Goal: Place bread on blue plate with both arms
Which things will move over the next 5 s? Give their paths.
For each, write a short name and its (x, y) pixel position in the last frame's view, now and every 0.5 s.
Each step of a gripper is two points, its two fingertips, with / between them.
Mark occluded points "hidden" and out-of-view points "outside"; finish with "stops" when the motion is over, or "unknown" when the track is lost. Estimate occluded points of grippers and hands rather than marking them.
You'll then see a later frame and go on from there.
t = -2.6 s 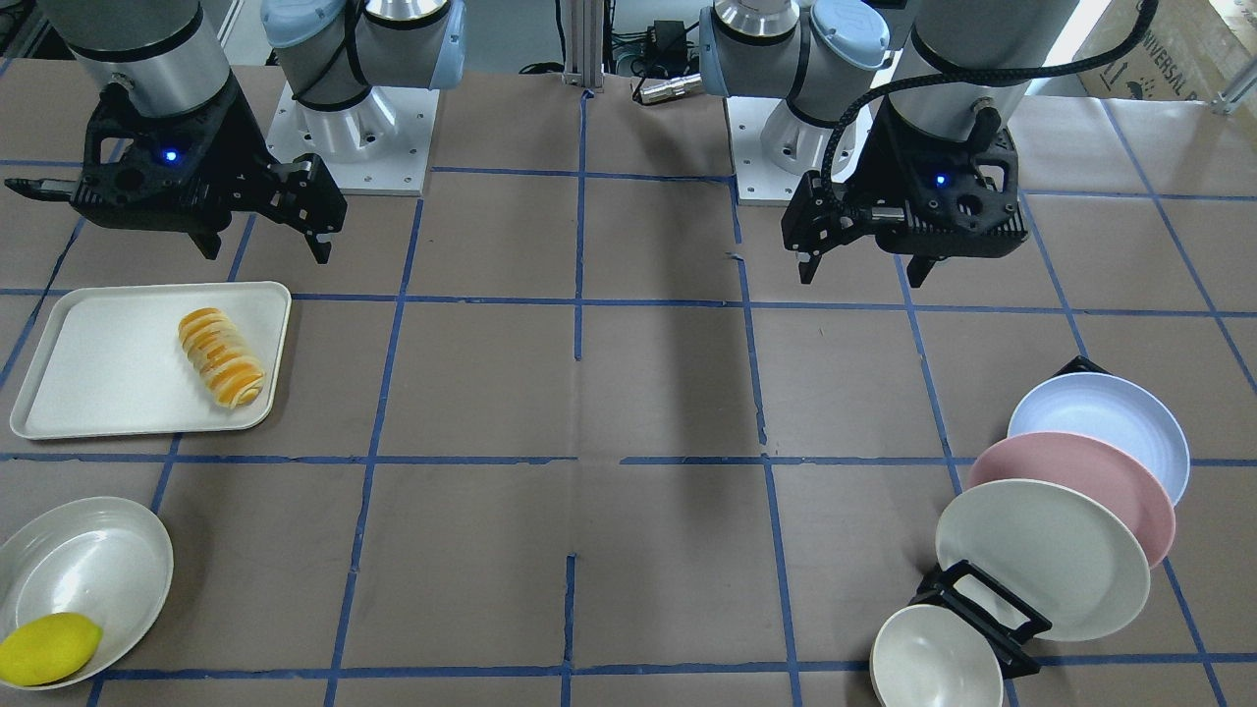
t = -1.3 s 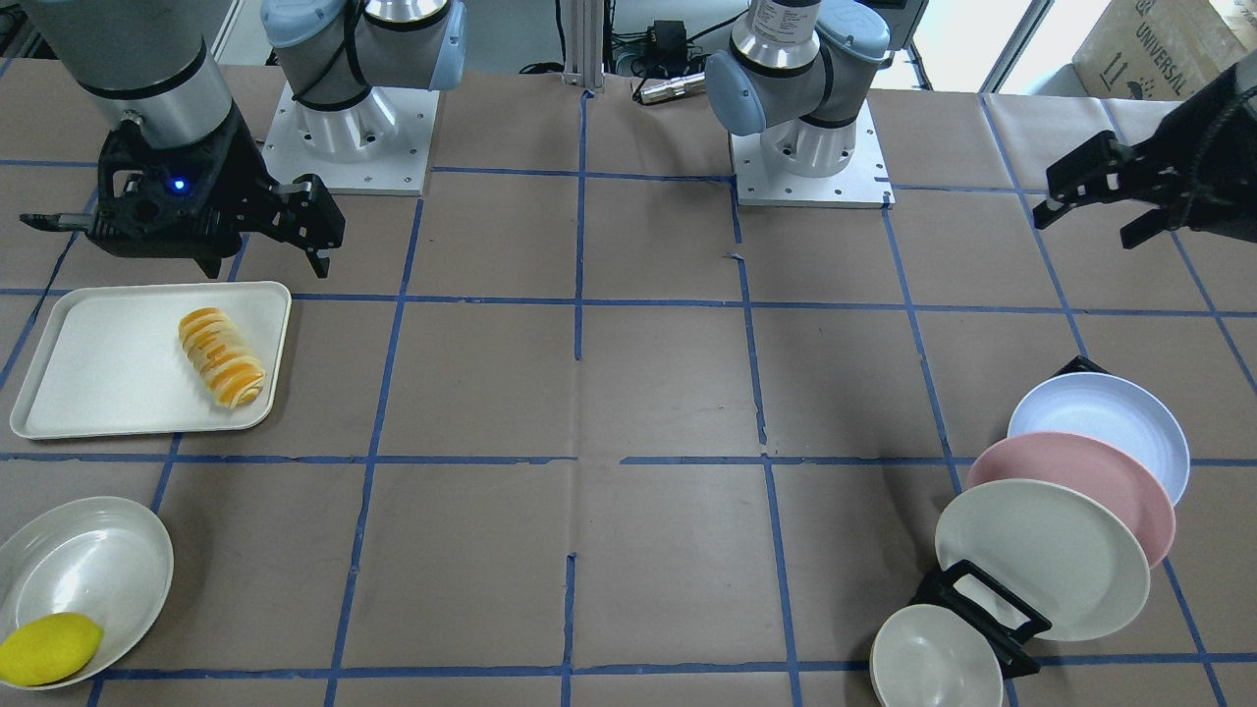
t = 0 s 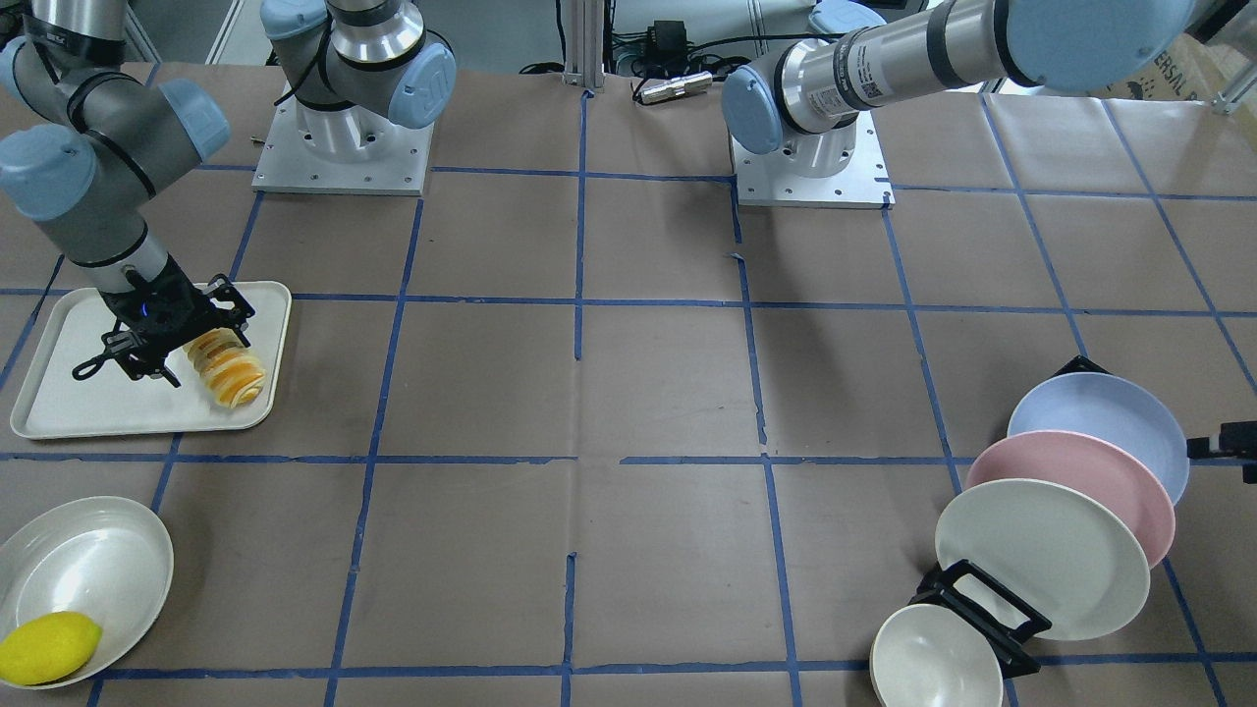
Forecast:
striped bread roll: (220, 357) (220, 357) (220, 357) (214, 342) (201, 305) (187, 268) (242, 261) (354, 282) (394, 276) (408, 285) (407, 305)
blue plate: (1098, 440) (1098, 440) (1098, 440) (1107, 426) (1131, 393) (1155, 360) (1134, 314) (1058, 262) (838, 293) (701, 347) (612, 415)
robot's left gripper: (1242, 469)/(1191, 446) (1205, 493)/(1157, 468) (1184, 493)/(1144, 470) (1162, 483)/(1144, 473) (1172, 469)/(1170, 468) (1214, 419)/(1212, 417) (1255, 345)/(1253, 344) (1143, 303)/(1140, 301) (907, 331)/(903, 329) (752, 388)/(748, 386) (664, 450)/(661, 448)
robot's right gripper: (244, 347)/(178, 382) (253, 343)/(193, 379) (253, 341)/(202, 373) (223, 353)/(210, 360) (169, 320)/(157, 323) (172, 264)/(160, 265) (254, 254)/(241, 254) (375, 277)/(361, 277) (419, 266)/(406, 266) (424, 260)/(412, 261) (421, 290)/(409, 290)

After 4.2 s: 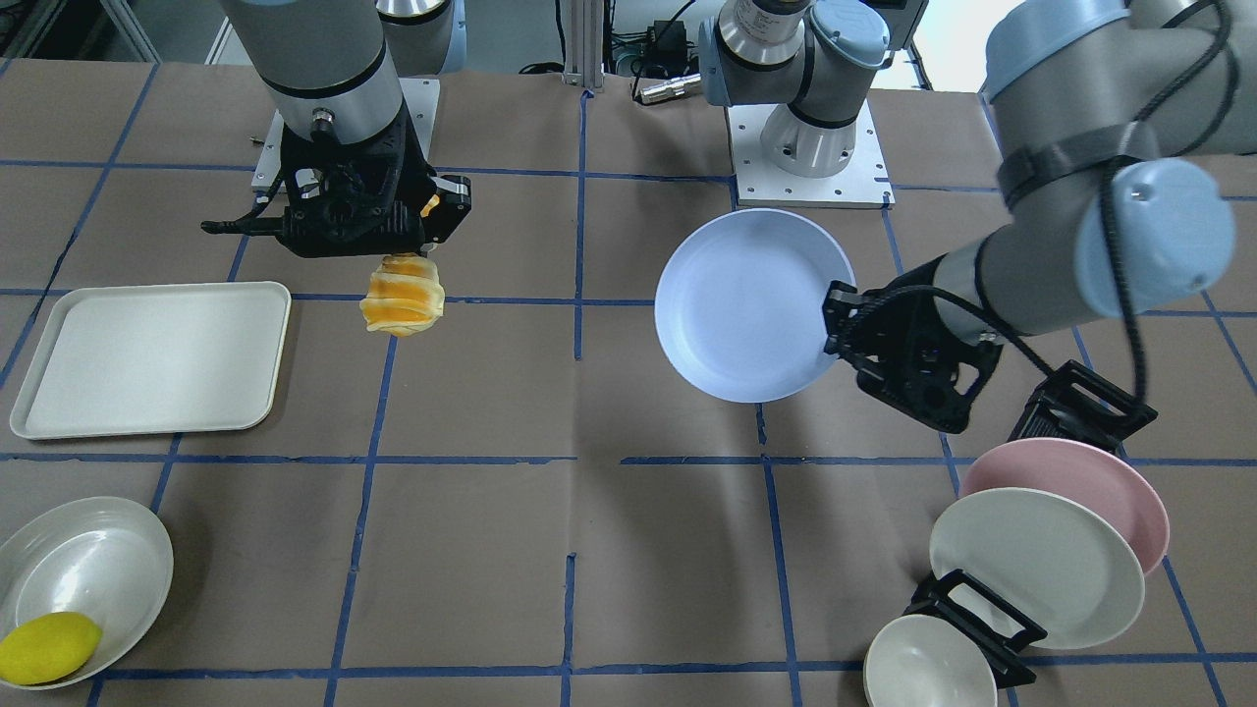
striped bread roll: (409, 273) (408, 292) (407, 312) (410, 342) (428, 377) (489, 425) (520, 450) (542, 467) stops
blue plate: (756, 304) (668, 372) (579, 441) (569, 454) (562, 464) stops
robot's left gripper: (839, 346)/(835, 344) (714, 407)/(711, 405) (644, 480)/(641, 477) (625, 511)/(613, 502) (670, 520)/(612, 481) (792, 454)/(711, 419) (859, 383)/(763, 359) (921, 349)/(819, 342) (938, 350)/(835, 348) (928, 344)/(828, 344) (915, 322)/(817, 321)
robot's right gripper: (421, 264)/(408, 265) (425, 265)/(413, 266) (420, 304)/(407, 304) (412, 331)/(400, 331) (443, 365)/(431, 365) (505, 416)/(494, 416) (530, 457)/(521, 457) (553, 466)/(543, 465) (562, 465)/(547, 465) (589, 462)/(520, 459) (576, 468)/(499, 466)

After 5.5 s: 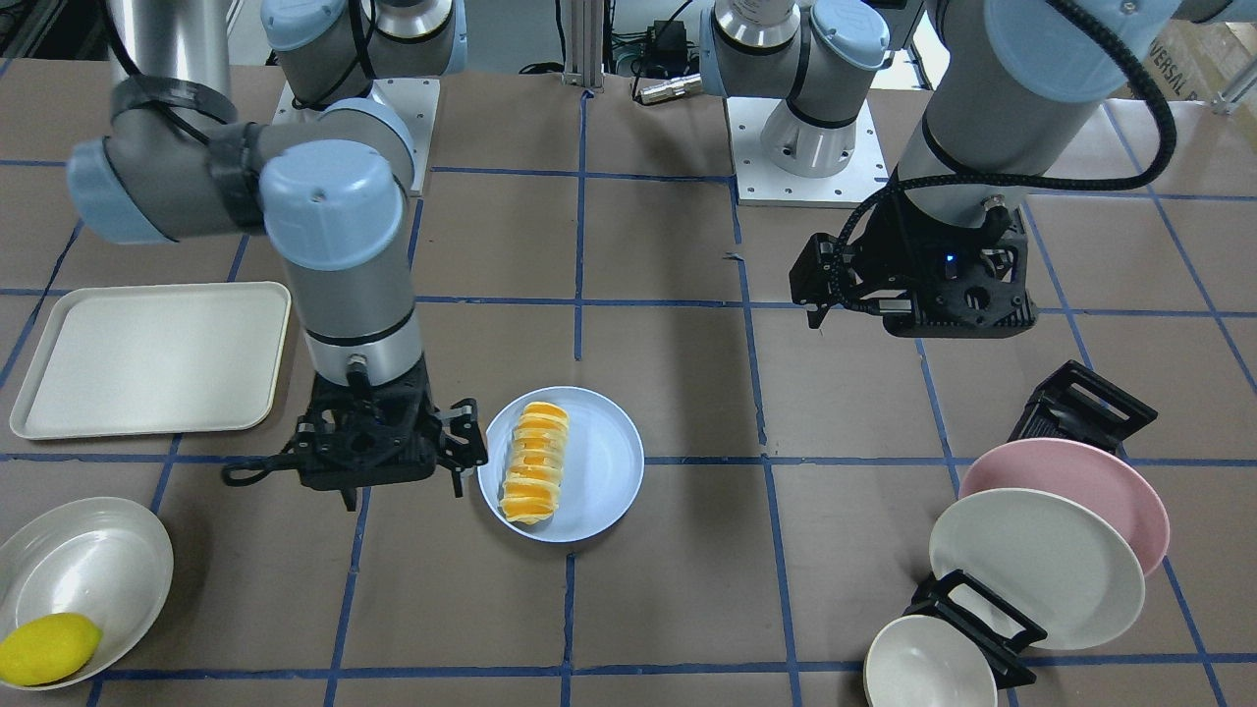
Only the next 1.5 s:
robot's right gripper: (459, 490)/(362, 500) (333, 377)/(225, 379) (286, 281)/(175, 278) (313, 194)/(209, 191)

